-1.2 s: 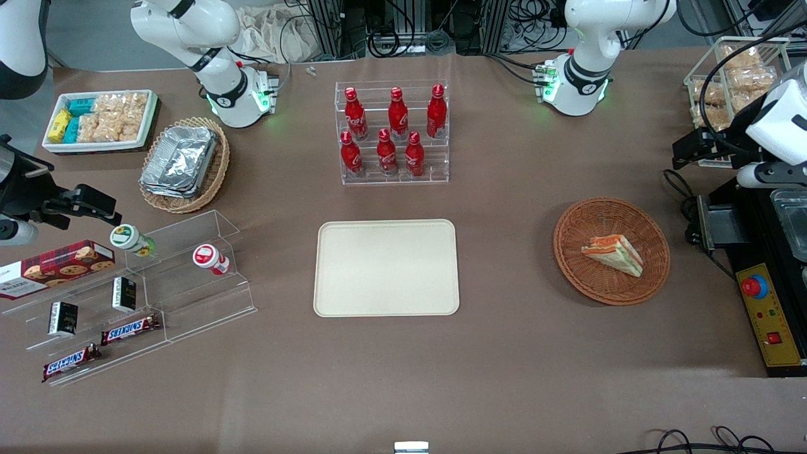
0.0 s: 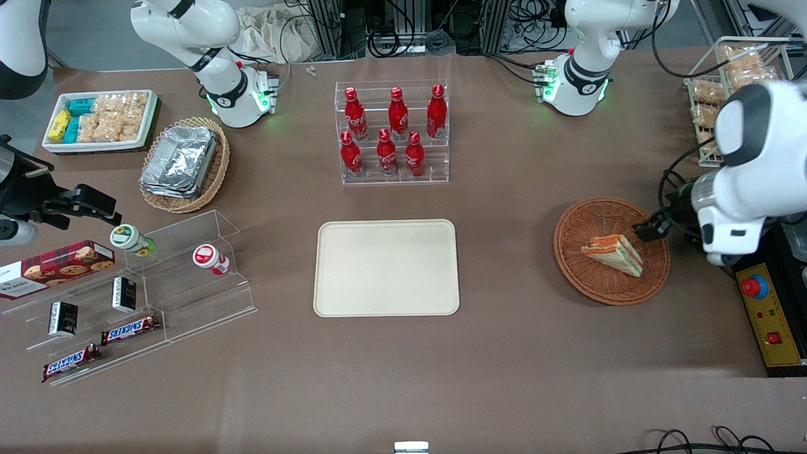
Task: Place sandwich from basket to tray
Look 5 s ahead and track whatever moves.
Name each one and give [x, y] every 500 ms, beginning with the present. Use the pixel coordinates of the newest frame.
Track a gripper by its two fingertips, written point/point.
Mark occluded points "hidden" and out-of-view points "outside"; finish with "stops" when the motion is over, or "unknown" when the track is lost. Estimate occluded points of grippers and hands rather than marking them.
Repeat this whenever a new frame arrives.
wrapped triangular sandwich: [615, 253] [615, 253] [615, 254] [615, 255] [626, 240] [550, 226] [466, 242] [438, 262] [437, 268] stops
gripper: [639, 231]/[668, 202] [607, 256]/[623, 226] [604, 264]/[618, 234] [605, 261]/[614, 244] [623, 244]/[630, 233] [545, 215]/[552, 211] [449, 222]/[457, 221] [425, 249]/[432, 249] [429, 256]/[436, 256] [422, 258]/[448, 257] [444, 251]/[483, 244]

